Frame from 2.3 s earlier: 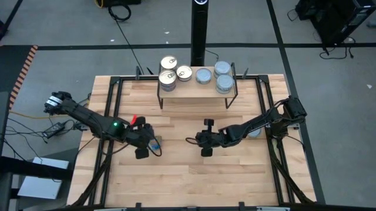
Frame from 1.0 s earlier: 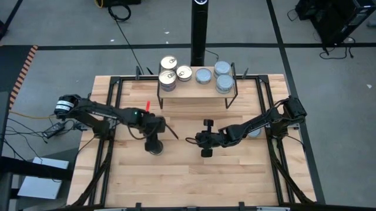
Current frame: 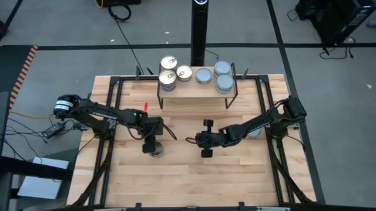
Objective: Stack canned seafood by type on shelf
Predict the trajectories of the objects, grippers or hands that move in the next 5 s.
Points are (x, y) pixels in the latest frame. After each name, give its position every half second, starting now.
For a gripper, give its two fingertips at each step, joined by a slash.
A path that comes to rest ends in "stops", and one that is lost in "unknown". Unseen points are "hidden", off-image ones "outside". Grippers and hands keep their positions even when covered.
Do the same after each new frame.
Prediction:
silver pull-tab can: (156, 149) (160, 145) (169, 127) (182, 98) (187, 73) (185, 68) (184, 68) (184, 69) (184, 72) (184, 76) hidden
robot's left gripper: (155, 141)/(155, 142) (159, 139)/(159, 139) (167, 127)/(167, 127) (177, 91)/(177, 91) (185, 65)/(185, 65) (180, 60)/(180, 60) (179, 57)/(179, 57) (179, 63)/(179, 63) (180, 63)/(180, 63) (182, 61)/(183, 63) (201, 80)/(201, 80)

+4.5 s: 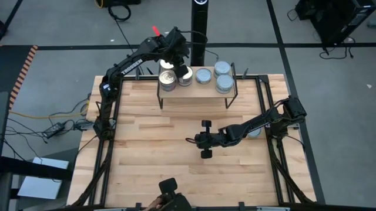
robot's left gripper: (182, 61)/(183, 63) (201, 80)/(201, 80) (208, 88)/(208, 88) (191, 88)/(191, 88) (190, 84)/(190, 85) (201, 99)/(201, 99) (191, 116)/(191, 116) (178, 125)/(178, 125) stops
robot's right gripper: (196, 138)/(196, 138) (197, 140)/(197, 140) (200, 143)/(200, 143) (200, 144)/(200, 144) (201, 145)/(201, 145) (201, 147)/(201, 147) (200, 146)/(200, 146) (204, 149)/(204, 148) (238, 145)/(239, 145) (248, 140)/(248, 140) (251, 136)/(251, 136)

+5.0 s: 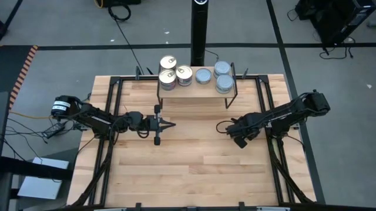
light blue tuna can: hidden hidden hidden (242, 135) (220, 137) (218, 137) (217, 137) (209, 134) (206, 134) (205, 132) (201, 127)
robot's left gripper: (176, 125)/(176, 125) (176, 125)/(176, 125) (176, 125)/(176, 125) (176, 125)/(176, 125) (176, 125)/(176, 125) (175, 126)/(175, 126) (178, 130)/(178, 130) (190, 133)/(190, 134) (199, 129)/(199, 130) (199, 130)/(199, 130) (195, 130)/(195, 130)
robot's right gripper: (251, 136)/(251, 136) (239, 136)/(239, 136) (246, 134)/(246, 134) (239, 136)/(239, 136) (210, 134)/(210, 134) (226, 134)/(226, 134) (227, 141)/(227, 141) (217, 140)/(217, 140) (213, 140)/(213, 140) (214, 142)/(214, 142) (215, 139)/(215, 139)

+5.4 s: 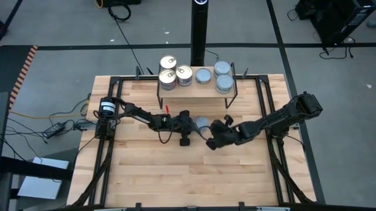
light blue tuna can: (202, 124) (207, 124) (207, 123) (207, 123) (206, 123) (206, 124) (206, 124) (209, 123) (207, 119) (206, 114) (208, 112)
robot's left gripper: (196, 129)/(196, 129) (197, 128)/(197, 128) (197, 122)/(197, 122) (198, 122)/(198, 122) (197, 122)/(197, 123) (198, 122)/(198, 123) (200, 121)/(200, 121) (204, 119)/(205, 120) (207, 126)/(207, 126) (207, 124)/(207, 124) (203, 115)/(203, 117)
robot's right gripper: (210, 129)/(210, 128) (211, 128)/(216, 121) (216, 120)/(217, 120) (217, 121)/(217, 120) (214, 123)/(215, 123) (213, 124)/(213, 124) (213, 125)/(213, 125) (213, 127)/(213, 127) (210, 122)/(210, 122) (206, 123)/(208, 121) (208, 127)/(211, 123)

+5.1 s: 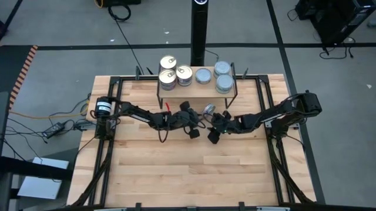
light blue tuna can: (209, 111) (207, 111) (206, 113) (205, 113) (202, 113) (196, 110) (198, 102) (199, 97) stops
robot's left gripper: (201, 115)/(203, 118) (200, 110)/(205, 120) (200, 109)/(205, 119) (200, 109)/(206, 118) (202, 112)/(204, 116) (205, 117)/(205, 117) (201, 120)/(201, 120) (185, 121)/(185, 121) (178, 125)/(178, 126) (173, 126)/(173, 126) (173, 126)/(173, 126)
robot's right gripper: (208, 129)/(211, 124) (207, 133)/(211, 127) (207, 134)/(211, 128) (207, 134)/(211, 128) (207, 134)/(211, 128) (208, 141)/(211, 135) (209, 142)/(211, 135) (205, 136)/(206, 134) (197, 120)/(197, 120) (198, 105)/(198, 105) (199, 100)/(199, 99)

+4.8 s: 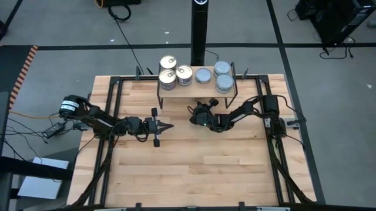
robot's right gripper: (198, 101)/(199, 101) (197, 101)/(198, 101) (201, 109)/(201, 109) (194, 106)/(194, 106) (197, 98)/(197, 98) (196, 97)/(196, 97) (196, 93)/(196, 93) (195, 96)/(195, 96) (192, 102)/(192, 102) (193, 98)/(193, 98) (196, 97)/(196, 97)

